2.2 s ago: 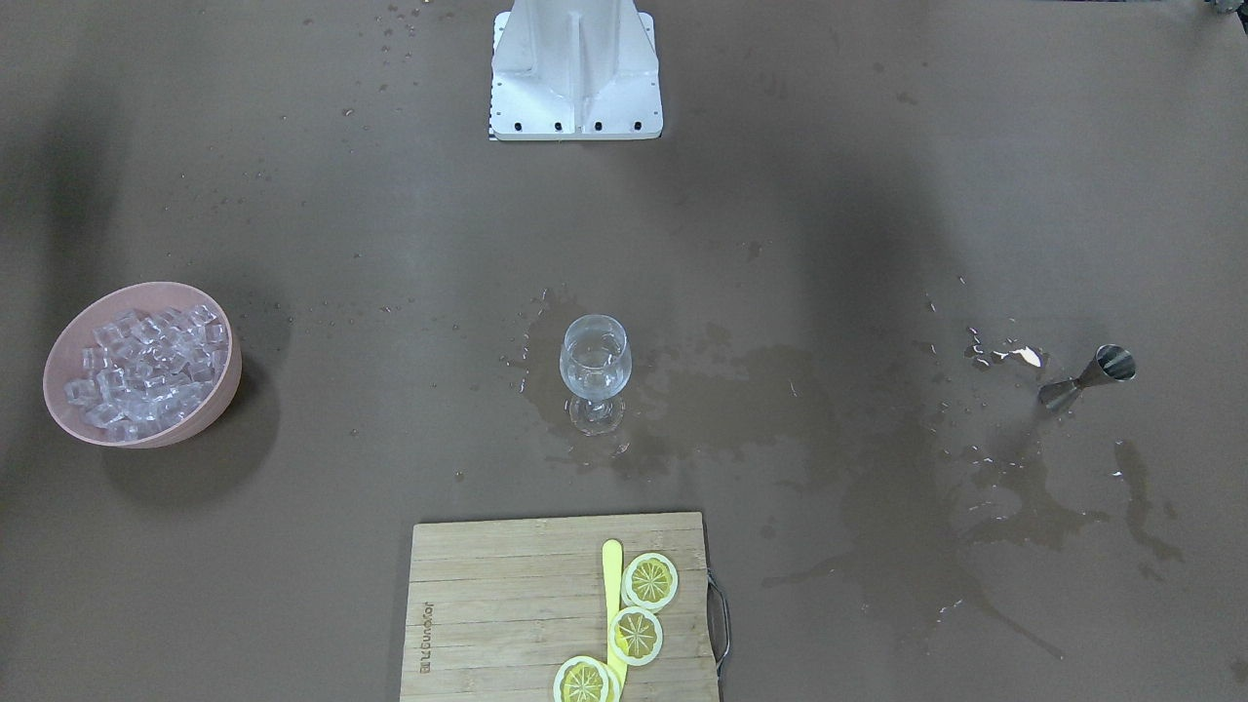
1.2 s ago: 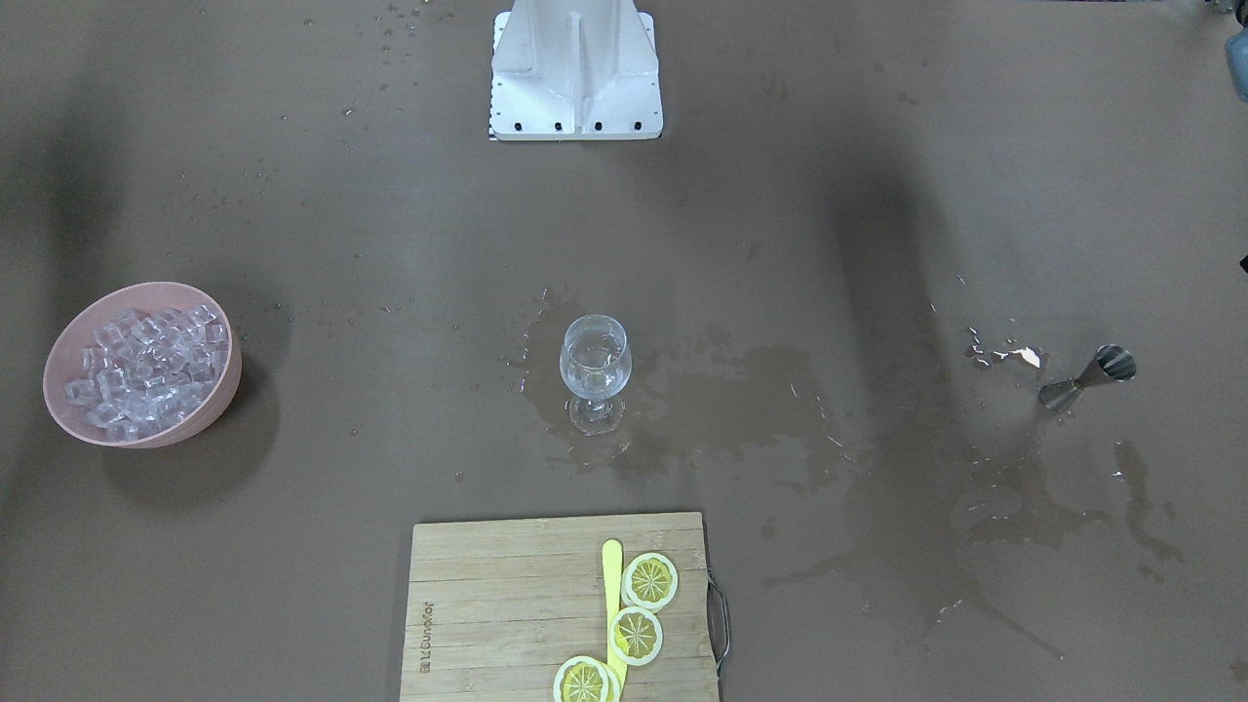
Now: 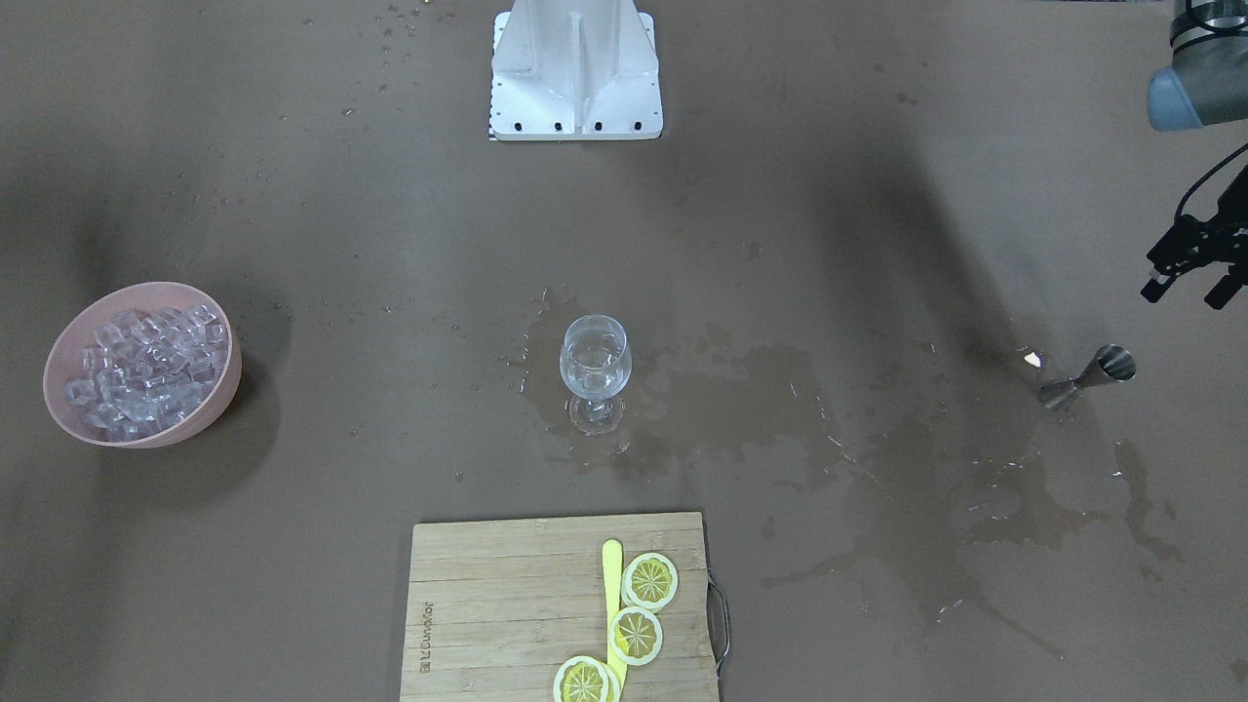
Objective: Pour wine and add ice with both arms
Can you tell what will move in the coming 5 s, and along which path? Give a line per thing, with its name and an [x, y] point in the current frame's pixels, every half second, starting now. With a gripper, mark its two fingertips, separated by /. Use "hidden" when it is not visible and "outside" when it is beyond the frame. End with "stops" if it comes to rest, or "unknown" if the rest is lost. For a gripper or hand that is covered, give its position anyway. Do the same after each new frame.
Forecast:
robot's left gripper: [1206, 307]/[1147, 300] [1153, 334]/[1093, 325] [1125, 355]/[1064, 346] [1116, 369]/[1055, 360] [1111, 375]/[1052, 366] [1113, 381]/[1054, 370] [1101, 379]/[1043, 369] [1099, 368]/[1041, 359] [1107, 369]/[1048, 360] [1101, 371]/[1041, 364] [1103, 375]/[1043, 369]
robot's right gripper: outside [60, 295]/outside [121, 358]/[32, 359] [165, 391]/[79, 392] [161, 401]/[82, 401] [157, 402]/[88, 402] [164, 402]/[96, 400] [166, 401]/[112, 399] [162, 402]/[121, 401] [156, 403]/[130, 402] [152, 404]/[139, 404]

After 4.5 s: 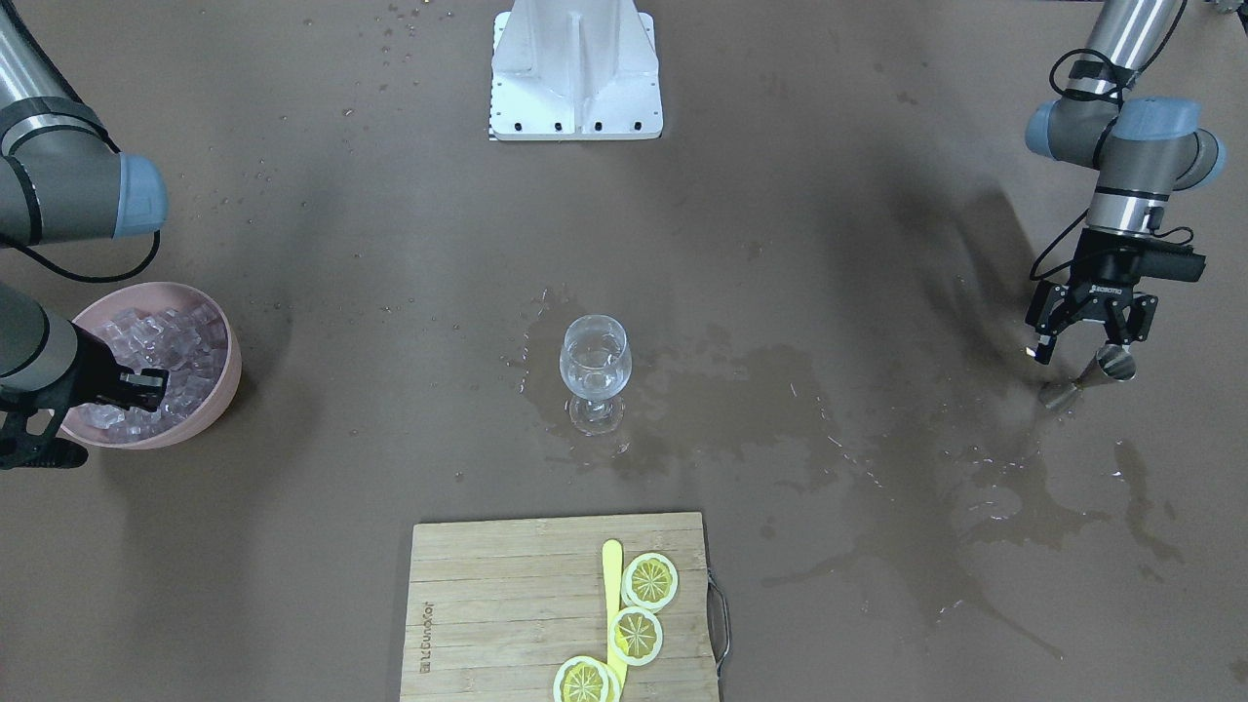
robot's left gripper: [1101, 371]/[1041, 364] [1104, 375]/[1043, 370] [1107, 381]/[1045, 376] [1098, 388]/[1037, 383] [1097, 389]/[1036, 383] [1093, 391]/[1036, 384] [1090, 396]/[1033, 389] [1096, 397]/[1039, 391] [1107, 399]/[1050, 393] [1113, 402]/[1064, 398] [1107, 405]/[1066, 402]
robot's right gripper: [155, 403]/[131, 403] [152, 404]/[139, 404] [171, 403]/[118, 402] [181, 392]/[123, 390] [184, 386]/[133, 384] [171, 384]/[146, 382] [172, 382]/[148, 381] [172, 369]/[148, 368] [161, 364]/[137, 363] [147, 365]/[122, 364] [140, 368]/[116, 367]

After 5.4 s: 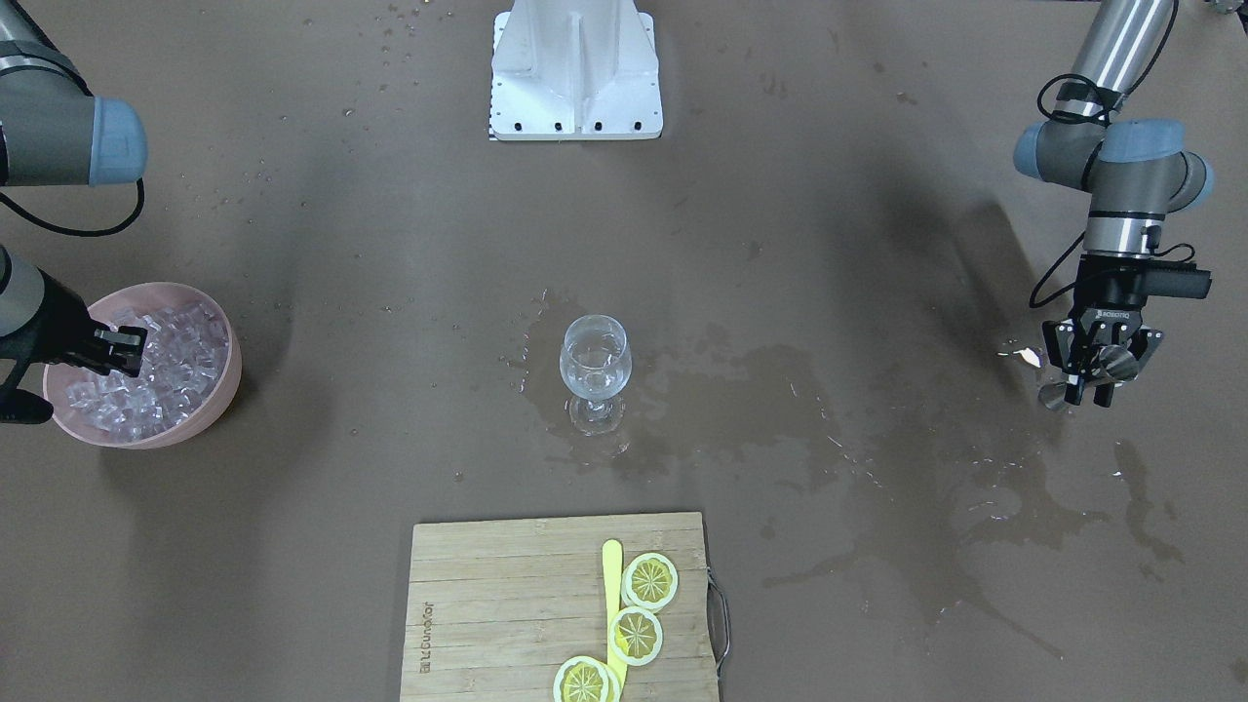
steel jigger: [1086, 378] [1091, 382] [1096, 386] [1095, 386] [1083, 401] [1058, 437] [1027, 468] [980, 476] [929, 469] [874, 450] [819, 430]
robot's left gripper: [1102, 407]/[1070, 404] [1095, 408]/[1076, 406] [1092, 409]/[1077, 408] [1092, 408]/[1076, 407] [1088, 416]/[1073, 414] [1068, 459]/[1051, 457] [1020, 502]/[1002, 498] [979, 510]/[960, 506] [883, 496]/[865, 491] [825, 474]/[806, 468] [796, 468]/[776, 460]

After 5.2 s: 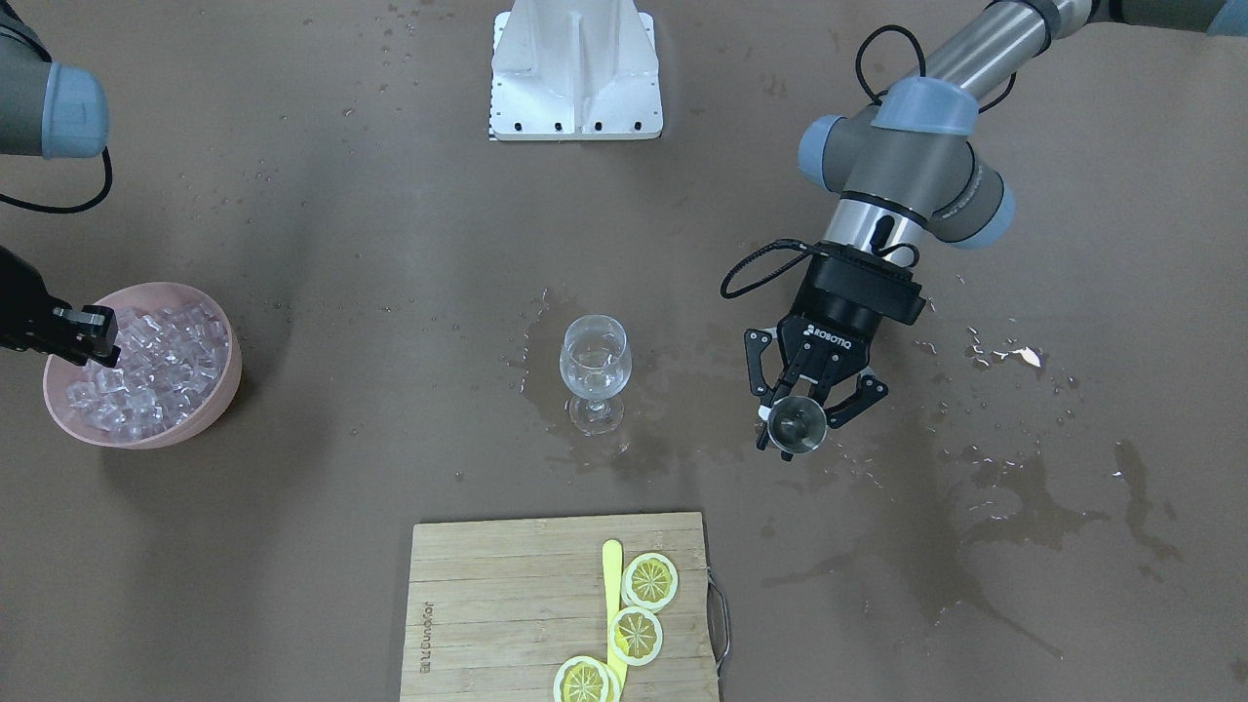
steel jigger: [794, 421] [760, 398] [725, 375] [691, 352] [685, 348] [680, 345] [673, 343] stops
robot's left gripper: [782, 458]/[761, 450] [739, 429]/[720, 420] [719, 406]/[700, 397] [695, 390]/[679, 382] [686, 381]/[671, 374] [684, 379]/[671, 374] [672, 374]/[660, 369] stops

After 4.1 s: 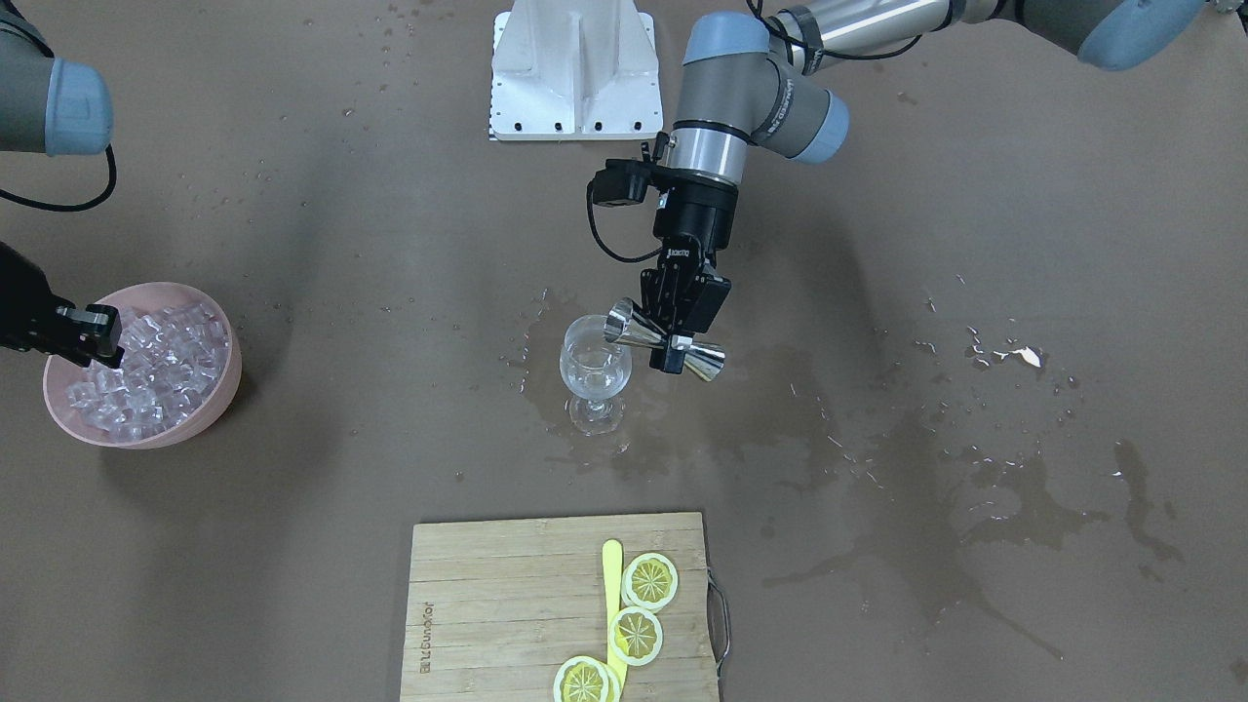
steel jigger: [665, 341] [666, 341] [667, 341] [666, 339] [663, 336] [665, 333] [668, 330] [671, 326] [671, 320] [673, 315] [704, 311]
clear ice cube: [119, 359] [119, 359] [119, 359] [120, 359] [121, 359] [131, 362] [142, 365] [152, 367] [163, 365] [184, 359] [212, 361]
robot's left gripper: [669, 375]/[660, 372] [668, 375]/[660, 372] [673, 376]/[665, 374] [668, 370]/[662, 369] [668, 368]/[663, 367] [669, 363]/[665, 363] [672, 362]/[669, 362] [674, 359]/[672, 360] [677, 354]/[677, 354] [670, 343]/[670, 344] [690, 324]/[683, 326]
robot's right gripper: [118, 360]/[93, 359] [118, 361]/[93, 360] [119, 361]/[95, 360] [120, 361]/[96, 360] [122, 362]/[97, 361] [127, 365]/[102, 364] [148, 371]/[123, 370] [157, 373]/[132, 372] [172, 371]/[146, 371] [191, 364]/[165, 364] [217, 359]/[189, 359]

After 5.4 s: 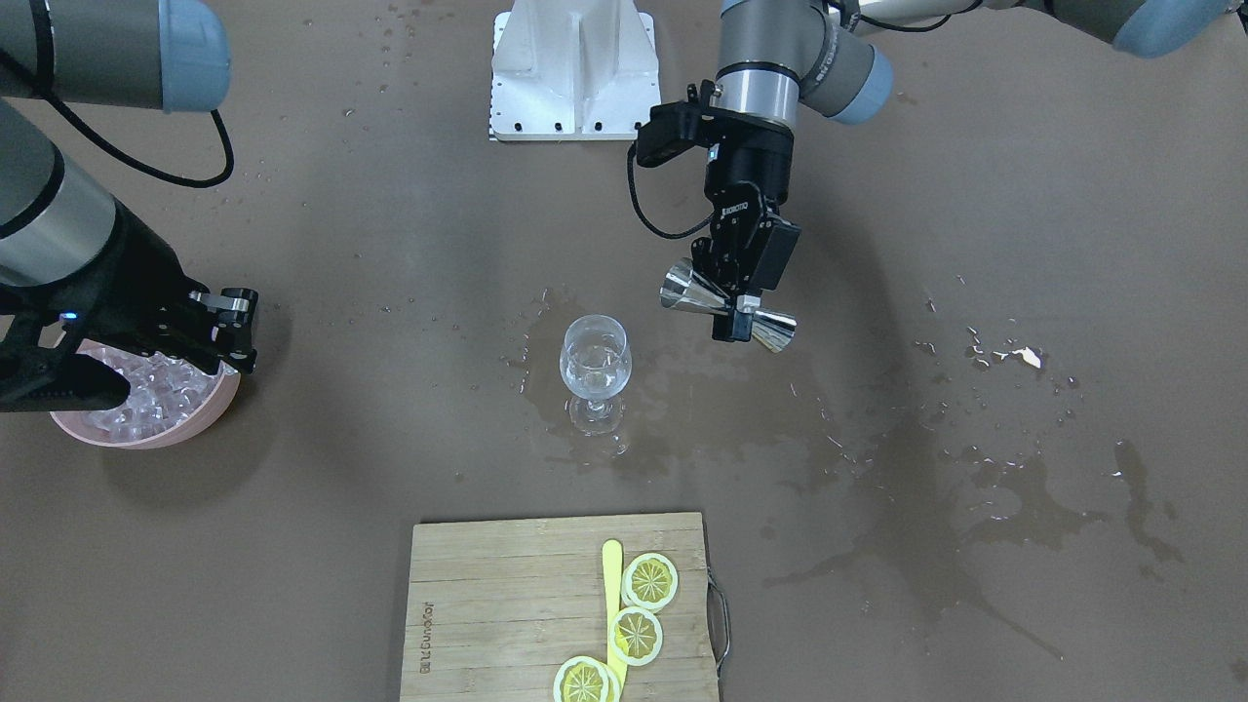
steel jigger: [727, 308] [798, 336] [882, 366] [968, 396] [1014, 413] [1042, 423] [1066, 431] [1071, 431] [1073, 432] [1074, 437] [1074, 445]
clear ice cube: [232, 363] [301, 372] hidden hidden hidden hidden hidden hidden hidden hidden hidden
robot's left gripper: [739, 343]/[727, 343] [810, 374]/[792, 372] [902, 402]/[881, 398] [969, 422]/[949, 420] [1023, 448]/[1005, 445] [1052, 455]/[1034, 453] [1060, 459]/[1042, 457] [1066, 458]/[1048, 457] [1070, 459]/[1052, 458] [1078, 461]/[1053, 459] [1081, 461]/[1054, 460]
robot's right gripper: [251, 365]/[223, 366] [320, 376]/[290, 377] [435, 362]/[406, 365] [539, 325]/[512, 329] [581, 311]/[555, 315] [598, 331]/[573, 335] [606, 345]/[581, 349] [608, 348]/[583, 352] [612, 344]/[588, 348] [624, 341]/[575, 349] [604, 361]/[539, 371]

